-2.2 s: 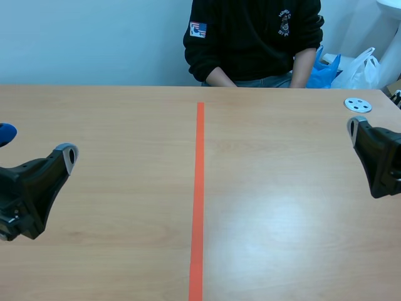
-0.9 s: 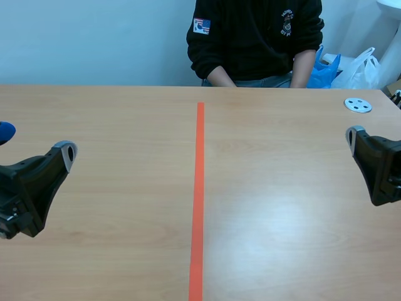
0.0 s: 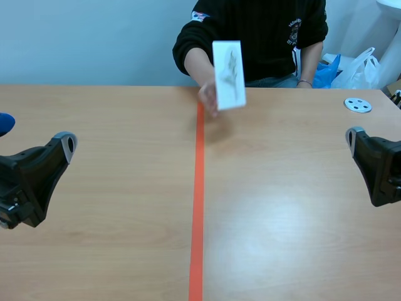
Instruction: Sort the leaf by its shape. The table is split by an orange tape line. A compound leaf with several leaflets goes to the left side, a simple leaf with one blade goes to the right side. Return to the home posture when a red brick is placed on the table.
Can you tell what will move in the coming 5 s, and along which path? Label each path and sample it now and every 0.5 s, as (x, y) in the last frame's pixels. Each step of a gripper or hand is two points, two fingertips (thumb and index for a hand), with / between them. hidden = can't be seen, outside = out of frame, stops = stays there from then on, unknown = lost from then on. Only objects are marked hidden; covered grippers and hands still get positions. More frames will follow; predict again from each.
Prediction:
white card with grass sprig: (229, 75) (202, 149) (197, 164) (197, 164) (197, 164) (197, 164) (197, 164) (197, 164) (197, 163) (215, 158) (298, 148)
right gripper: (400, 109)/(353, 132) (400, 110)/(352, 132) (390, 110)/(344, 136) (377, 111)/(335, 140) (333, 121)/(298, 152) (273, 135)/(246, 168) (225, 144)/(206, 177) (205, 148)/(192, 173) (202, 154)/(195, 166) (219, 154)/(215, 159) (304, 144)/(299, 149)
hand on the left: (226, 100)/(216, 114) (220, 170)/(186, 169) (224, 150)/(196, 151) (230, 108)/(216, 114) (232, 88)/(225, 97) (230, 88)/(223, 97) (230, 87)/(224, 97) (234, 87)/(227, 97) stops
hand on the right: (296, 95)/(301, 104) (297, 95)/(301, 105) (297, 95)/(302, 104) (298, 94)/(304, 103) (302, 89)/(307, 97) (311, 76)/(313, 82) (315, 77)/(318, 80) (314, 90)/(322, 90) (315, 91)/(325, 91) (315, 89)/(325, 89) (319, 87)/(326, 86)

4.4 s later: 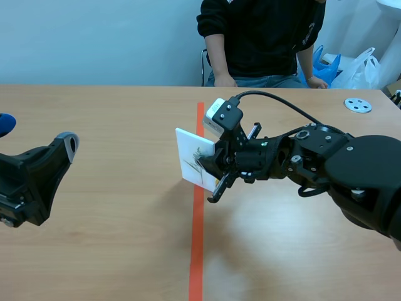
white card with grass sprig: (199, 161) (282, 150) (365, 139) (389, 153) (397, 173) (399, 177) stops
white card with small leaflets: hidden hidden (325, 90) (325, 90) (325, 89) (332, 76) (343, 70) hidden (258, 101) (196, 162) (195, 179)
right gripper: (202, 156)/(198, 161) (287, 146)/(282, 151) (371, 136)/(366, 141) (393, 147)/(390, 152) (400, 163)/(399, 168) (400, 157)/(395, 170) outside outside outside outside outside
hand on the left: (237, 88)/(230, 97) (236, 88)/(229, 97) (235, 87)/(227, 96) (235, 87)/(227, 96) (235, 88)/(228, 96) (243, 88)/(237, 96) (266, 88)/(261, 94) (258, 91)/(251, 97) (250, 99)/(241, 103) (201, 155)/(183, 164) (215, 161)/(191, 168)
hand on the right: (315, 90)/(325, 89) (318, 87)/(326, 87) (321, 85)/(327, 84) (322, 83)/(327, 83) (321, 80)/(326, 81) (330, 69)/(335, 68) (329, 82)/(337, 82) (282, 91)/(284, 98) (289, 85)/(291, 90) outside outside

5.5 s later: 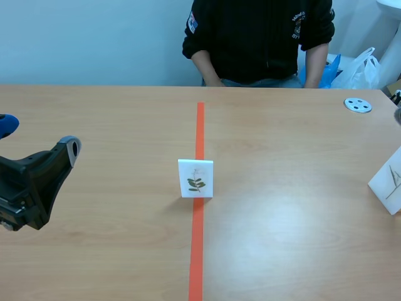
white card with small leaflets: (195, 179) (195, 179) (195, 179) (195, 179) (195, 179) (196, 178) (197, 177) (197, 177) (229, 159) (281, 148) (351, 156)
right gripper: (400, 93)/(399, 114) (343, 132)/(310, 166) (289, 129)/(264, 161) (253, 142)/(230, 171) (216, 155)/(197, 181) (188, 166)/(173, 187) (193, 169)/(186, 177) (195, 170)/(190, 176) (228, 151)/(223, 157) (281, 140)/(276, 145) (352, 148)/(346, 153)
hand on the right: outside (296, 93)/(301, 103) outside outside outside (298, 95)/(303, 104) (298, 95)/(303, 104) (298, 95)/(303, 104) (319, 84)/(322, 89) (328, 80)/(331, 82) (309, 90)/(315, 92)

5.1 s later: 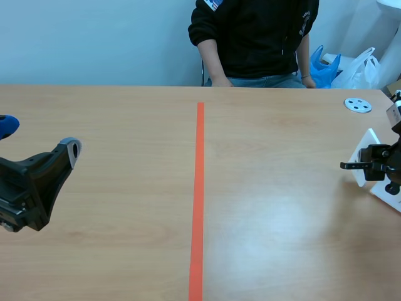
white card with small leaflets: (365, 157) (346, 159) stops
white card with ginkgo leaf: hidden hidden hidden hidden hidden (314, 86) (270, 87) (225, 87) (205, 151) (200, 183) (200, 183)
left gripper: (18, 124)/(75, 143) (18, 124)/(75, 143) (18, 124)/(75, 143) (18, 124)/(75, 144) (19, 124)/(75, 144) (18, 122)/(74, 143) (18, 121)/(74, 142) (17, 119)/(74, 139) (16, 113)/(73, 131) (16, 111)/(73, 129) (26, 138)/(76, 154)
right gripper: (367, 150)/(360, 154) (353, 149)/(347, 154) outside outside outside (400, 72)/(400, 95) (400, 75)/(388, 98) (400, 79)/(385, 103) (400, 81)/(384, 105) stops
hand on the left: (234, 88)/(226, 97) (234, 88)/(227, 97) (235, 88)/(227, 97) (235, 88)/(228, 97) (241, 87)/(235, 94) (262, 87)/(255, 89) (259, 87)/(251, 89) (218, 94)/(210, 105) (216, 150)/(191, 159) (228, 129)/(200, 133) (231, 91)/(216, 98)
hand on the right: (305, 92)/(312, 93) outside outside outside outside (313, 78)/(317, 85) (273, 80)/(273, 86) (296, 93)/(299, 101) outside outside outside

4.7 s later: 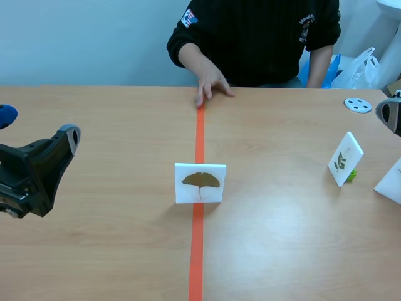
white card with ginkgo leaf: (200, 183) (200, 183) (200, 183) (200, 183) (200, 183) (201, 184) (203, 187) (205, 189) (171, 171) (87, 145) (16, 141)
left gripper: (16, 112)/(73, 129) (33, 155)/(78, 170) (107, 166)/(137, 201) (152, 164)/(177, 199) (185, 168)/(206, 209) (196, 177)/(210, 204) (198, 182)/(206, 194) (199, 184)/(206, 192) (168, 166)/(174, 172) (88, 140)/(94, 145) (18, 137)/(21, 142)
hand on the left: (234, 96)/(210, 98) (228, 88)/(221, 98) (227, 88)/(220, 98) (232, 86)/(225, 95) (234, 86)/(228, 93) (235, 86)/(228, 93) (235, 86)/(228, 93) (236, 86)/(229, 94) (237, 87)/(229, 94) (236, 86)/(229, 94) (232, 86)/(225, 93)
hand on the right: outside outside outside (305, 90)/(310, 93) outside outside outside outside outside outside (316, 92)/(323, 96)

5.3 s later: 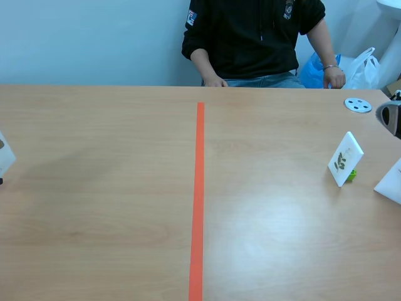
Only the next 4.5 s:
white card with ginkgo leaf: (0, 157) hidden (0, 185) (0, 185) (0, 185) (0, 185) (0, 185) (0, 185) (0, 185) hidden
white card with lobed leaf: hidden (338, 88) (288, 86) (266, 82) (265, 79) (265, 77) (246, 65) (213, 137) (200, 175) (200, 175)
left gripper: (0, 153)/(0, 158) outside (0, 174)/(3, 179) (0, 163)/(12, 178) (0, 135)/(22, 153) (0, 104)/(32, 122) (0, 80)/(48, 100) (0, 77)/(52, 98) (0, 78)/(52, 98) (2, 90)/(58, 116)
hand on the left: (227, 86)/(221, 93) (227, 86)/(221, 93) (245, 87)/(238, 91) (256, 84)/(252, 88) (258, 81)/(258, 85) (259, 77)/(262, 83) (244, 73)/(246, 79) (215, 136)/(205, 144) (220, 147)/(188, 154) (228, 107)/(206, 115)
hand on the right: (326, 88)/(335, 90) (335, 86)/(341, 87) (291, 77)/(294, 83) (270, 72)/(273, 76) (268, 69)/(270, 74) (269, 67)/(270, 74) (291, 86)/(297, 93) (299, 95)/(304, 103) (298, 98)/(303, 105) (291, 93)/(298, 101)

